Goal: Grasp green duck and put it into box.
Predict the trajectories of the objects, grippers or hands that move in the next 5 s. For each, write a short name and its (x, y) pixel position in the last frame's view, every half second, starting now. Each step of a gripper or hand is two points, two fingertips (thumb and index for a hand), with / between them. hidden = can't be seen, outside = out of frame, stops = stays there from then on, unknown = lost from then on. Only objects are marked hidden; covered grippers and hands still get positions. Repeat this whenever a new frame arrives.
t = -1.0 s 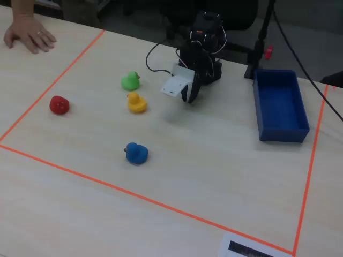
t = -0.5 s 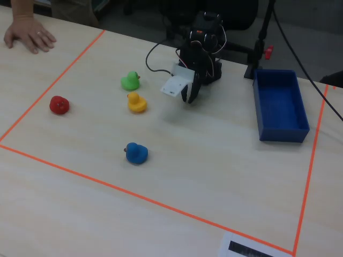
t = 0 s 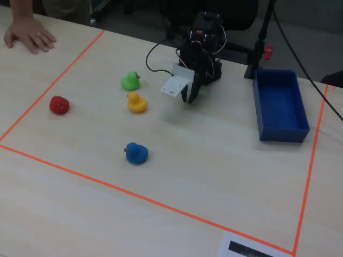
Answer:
green rubber duck: (130, 81) (130, 81) (130, 81) (130, 81) (130, 81) (130, 81) (130, 81) (130, 81) (129, 80) (148, 80) (166, 81)
human hand: (10, 47)/(36, 52) (21, 24)/(35, 37) outside outside outside outside outside outside outside outside outside
gripper: (186, 103)/(187, 103) (186, 103)/(187, 103) (186, 103)/(187, 103) (184, 102)/(184, 102) (174, 78)/(183, 84) (136, 52)/(147, 65) (133, 69)/(142, 82) (125, 73)/(132, 88) (126, 79)/(133, 93) (125, 79)/(130, 89) (125, 77)/(126, 79)

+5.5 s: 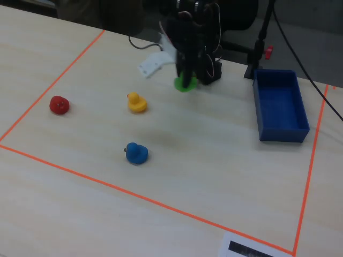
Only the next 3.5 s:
green rubber duck: (185, 82) (213, 89) (241, 97) (269, 104) stops
human hand: outside outside outside outside outside (44, 6)/(42, 13) (44, 17)/(41, 22) (41, 24)/(35, 25)
gripper: (178, 85)/(180, 87) (274, 83)/(278, 83) (292, 89)/(297, 89) (272, 95)/(282, 96) (193, 88)/(193, 88) (179, 101)/(179, 101) (184, 102)/(184, 102) (184, 102)/(184, 102)

